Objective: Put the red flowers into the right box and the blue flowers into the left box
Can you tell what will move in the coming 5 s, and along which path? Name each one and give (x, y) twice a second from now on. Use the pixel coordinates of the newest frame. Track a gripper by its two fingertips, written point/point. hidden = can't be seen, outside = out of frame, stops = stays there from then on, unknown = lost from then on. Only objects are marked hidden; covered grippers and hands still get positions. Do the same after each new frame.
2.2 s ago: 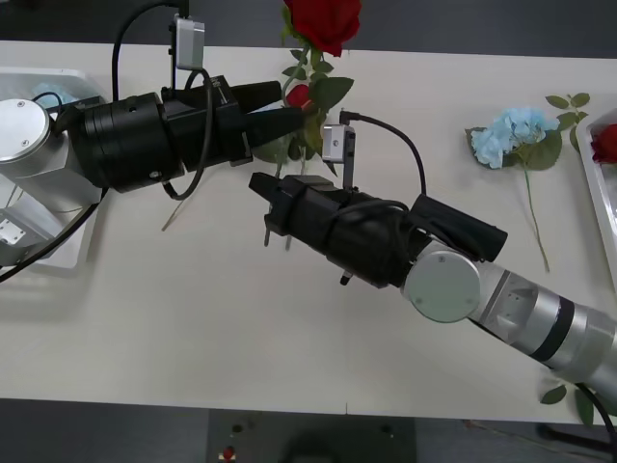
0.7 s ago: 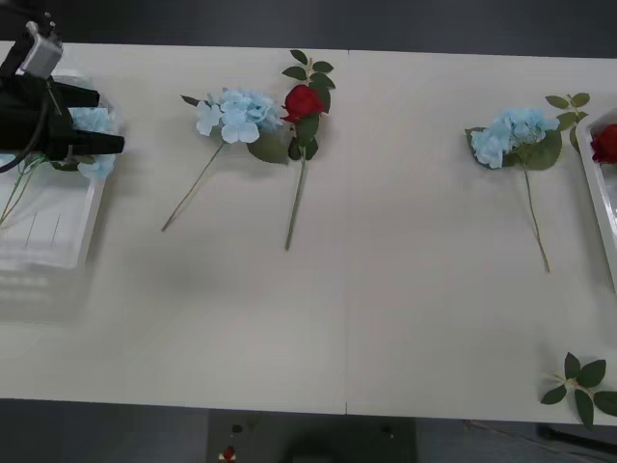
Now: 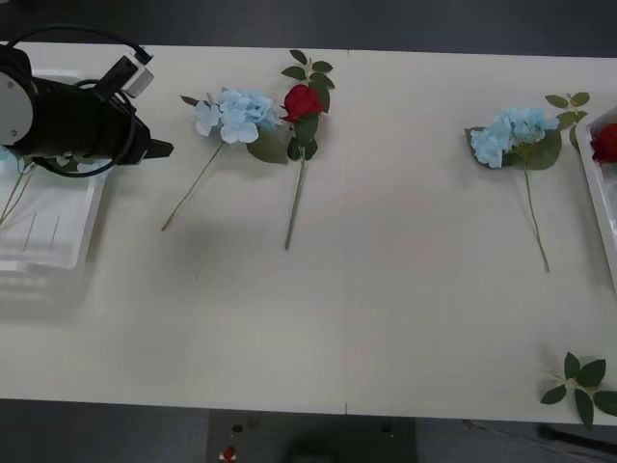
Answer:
blue hydrangea: (232, 138) (232, 138) (232, 138) (232, 138) (232, 138) (232, 138) (231, 138) (227, 136) (223, 133) (201, 107) (160, 69)
blue hydrangea: (519, 161) (519, 161) (519, 161) (519, 161) (519, 161) (519, 161) (519, 161) (519, 161) (518, 161) (514, 162) (497, 147)
robot's left gripper: (168, 147)/(136, 114) (186, 141)/(148, 127) (206, 155)/(167, 141) (229, 156)/(192, 145) (223, 162)/(187, 149) (223, 158)/(188, 144) (220, 160)/(201, 152) (211, 156)/(211, 156) (214, 157)/(213, 157) (185, 139)/(185, 139) (132, 99)/(132, 99)
robot's right gripper: outside outside outside outside (571, 215)/(608, 211) (520, 217)/(553, 209) (513, 213)/(546, 209) (504, 197)/(537, 196) (511, 200)/(540, 200) (520, 200)/(521, 200) (511, 197)/(511, 197)

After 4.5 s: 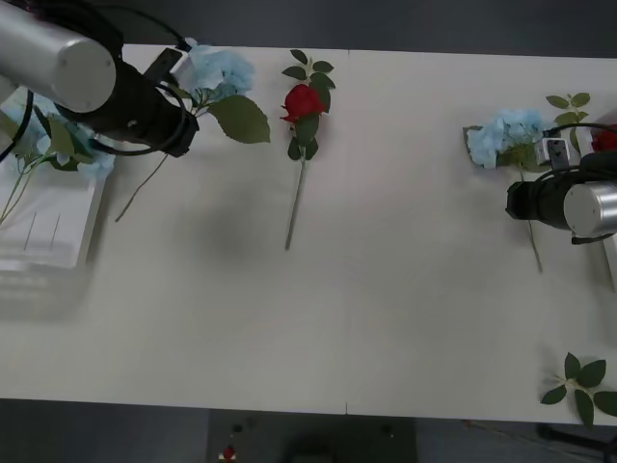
blue hydrangea: (201, 107) (160, 69) (120, 46) (49, 39) (11, 73) (5, 100) (6, 109) stops
blue hydrangea: (514, 162) (497, 147) (502, 73) (567, 15) (514, 13) (413, 16) (301, 25) (183, 41) (194, 37) (207, 34) (223, 49)
robot's left gripper: (185, 139)/(185, 139) (132, 99)/(132, 99) (134, 78)/(134, 78) (38, 76)/(37, 76) outside outside outside outside outside outside/(1, 110) (86, 140)/(113, 134)
robot's right gripper: (520, 200)/(521, 200) (511, 197)/(511, 197) (515, 112)/(516, 112) (570, 9)/(570, 9) (506, 26)/(506, 26) (403, 72)/(403, 72) (283, 71)/(284, 70) (191, 90)/(191, 90) (192, 93)/(193, 93) (202, 88)/(203, 88) (220, 100)/(221, 100)

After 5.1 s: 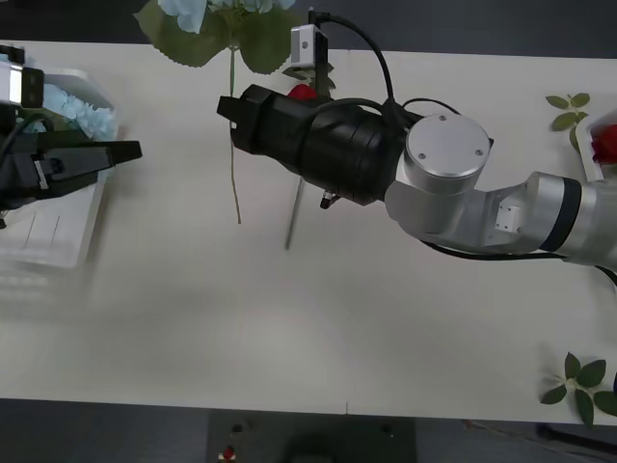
blue hydrangea: (226, 52) (225, 47) (224, 42) (224, 41) (234, 38) (241, 36) (232, 34) (227, 34) (227, 32) hidden hidden
robot's left gripper: (108, 154)/(135, 147) (219, 174)/(224, 167) (254, 181)/(253, 175) (272, 172)/(272, 172) (272, 171)/(272, 171) (272, 171)/(272, 171) (272, 171)/(272, 171) (271, 170)/(271, 169) (271, 170)/(271, 169) (208, 169)/(207, 169) (61, 163)/(61, 163)
robot's right gripper: (220, 102)/(221, 102) (219, 91)/(219, 91) (219, 91)/(219, 91) (220, 91)/(220, 92) (236, 92)/(237, 92) (236, 92)/(236, 92) (231, 89)/(243, 93) (224, 79)/(267, 96) (299, 25)/(329, 67) outside/(352, 42) (401, 51)/(422, 98)

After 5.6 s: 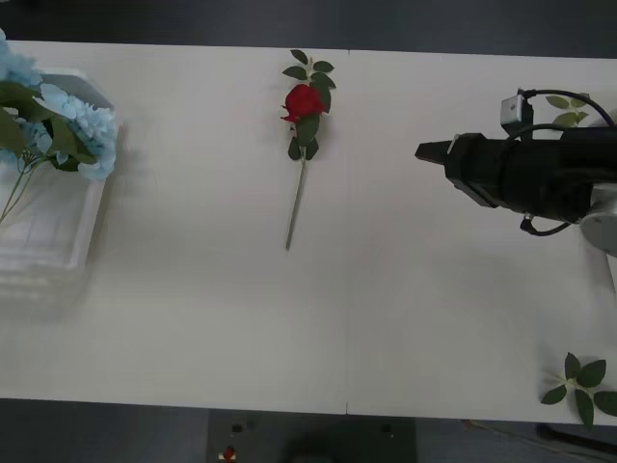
blue hydrangea: (9, 109) (9, 109) (10, 114) (13, 122) (15, 130) stops
white plastic box: (40, 169) (40, 169) (40, 171) (39, 175) (39, 179) stops
robot's left gripper: outside outside outside (14, 228)/(13, 227) outside (12, 247)/outside outside outside (29, 34)/(13, 40) (166, 79)/(142, 73) (239, 97)/(215, 87)
robot's right gripper: (421, 153)/(455, 182) (437, 141)/(477, 181) (441, 182)/(488, 201) (468, 188)/(488, 157) (470, 188)/(490, 158) (471, 192)/(491, 162) (487, 200)/(497, 157) (492, 201)/(502, 157) (492, 213)/(502, 169) (501, 213)/(506, 165) (511, 202)/(514, 153)

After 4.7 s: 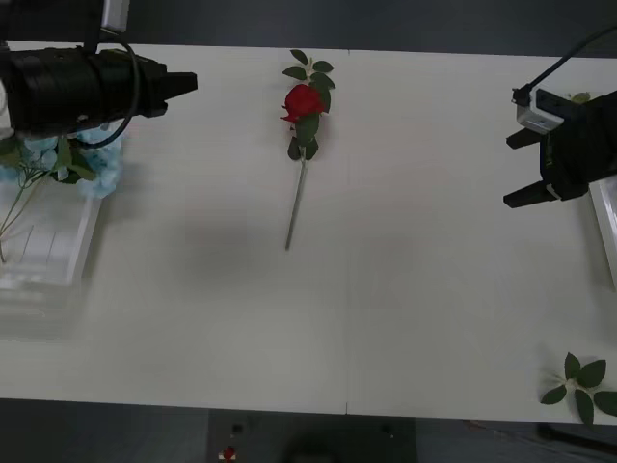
red rose: (302, 145) (302, 145) (302, 145) (302, 145) (302, 145) (302, 145) (302, 145) (302, 145) (299, 145) (290, 149) (272, 164)
robot's left gripper: (194, 79)/(169, 71) (274, 112)/(250, 104) (298, 159)/(276, 151) (297, 150)/(274, 154) (295, 147)/(273, 150) (328, 142)/(291, 146) (327, 148)/(285, 151) (323, 156)/(285, 157) (299, 164)/(297, 164) (295, 169)/(295, 169) (270, 185)/(269, 184)
robot's right gripper: (506, 198)/(509, 147) (511, 202)/(514, 153) (513, 201)/(516, 154) (510, 193)/(514, 151) (511, 194)/(516, 151) (510, 191)/(514, 151) (526, 195)/(521, 157) (541, 189)/(538, 155) (476, 158)/(491, 122) (451, 171)/(467, 125) (452, 172)/(468, 125)

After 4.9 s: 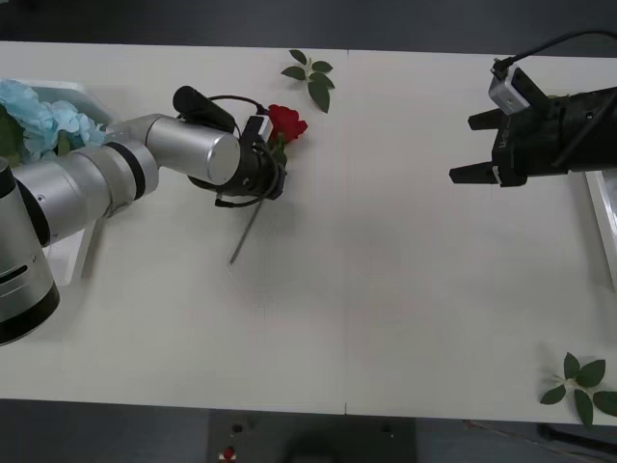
red rose: (271, 164) (275, 163) (278, 162) (278, 162) (279, 163) (278, 167) (266, 176) (229, 123) (226, 96) (223, 68) (220, 41)
robot's left gripper: (271, 184)/(271, 184) (291, 183)/(262, 178) (303, 162)/(261, 157) (317, 162)/(275, 155) (305, 173)/(274, 164) (287, 167)/(287, 167) (279, 179)/(278, 178) (243, 126)/(242, 126) (158, 47)/(158, 47) (166, 5)/(166, 5) outside
robot's right gripper: (452, 172)/(468, 125) (452, 172)/(468, 125) (452, 172)/(469, 126) (452, 172)/(469, 126) (453, 172)/(469, 126) (453, 172)/(469, 126) (453, 172)/(469, 126) (453, 172)/(470, 126) (453, 146)/(471, 101) (501, 80)/(511, 32) (464, 176)/(471, 163)

